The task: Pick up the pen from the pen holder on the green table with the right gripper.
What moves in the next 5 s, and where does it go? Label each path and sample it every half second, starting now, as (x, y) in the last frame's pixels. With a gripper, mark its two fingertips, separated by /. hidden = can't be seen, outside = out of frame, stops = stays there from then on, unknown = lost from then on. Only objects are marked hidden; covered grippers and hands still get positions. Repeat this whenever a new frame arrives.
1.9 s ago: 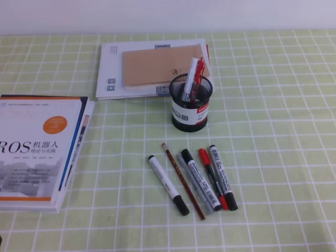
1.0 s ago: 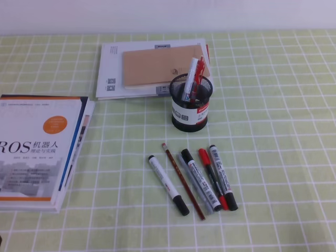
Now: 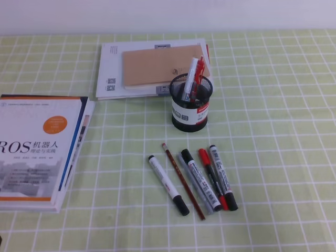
black robot gripper: outside (281, 150)/(282, 141) (202, 123)/(202, 112) (204, 94)/(210, 76) (192, 78)/(200, 60) (186, 80)/(195, 63) (190, 78)/(200, 63) (191, 77)/(202, 63) (192, 76)/(205, 63) (193, 76)/(207, 63) (195, 75)/(209, 63)

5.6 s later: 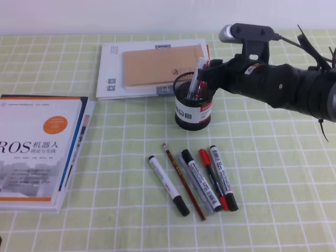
red retractable pen: (201, 88) (200, 88) (200, 89) (200, 86) (201, 87) (202, 87) (202, 87) (201, 86) (202, 86) (201, 82) (207, 67)
black robot gripper: (198, 75)/(211, 64) (192, 68)/(206, 57) (186, 83)/(201, 71) (189, 61)/(206, 51) (193, 65)/(211, 56) (198, 63)/(216, 54) (198, 63)/(216, 55) (195, 64)/(214, 56) (194, 66)/(214, 57) (192, 61)/(211, 53) (199, 35)/(211, 28)

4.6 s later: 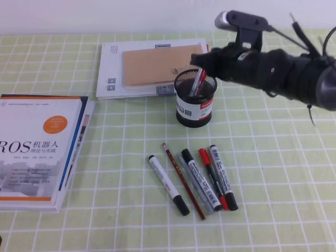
red retractable pen: (201, 81) (208, 63) (205, 101) (180, 150) (160, 189) stops
black robot gripper: (191, 60)/(210, 52) (201, 29)/(211, 22) (188, 63)/(201, 59) (149, 116)/(167, 117) (118, 160)/(140, 165) (125, 163)/(146, 167) (159, 158)/(175, 162) (193, 153)/(204, 156) (318, 239)/(308, 206) outside outside

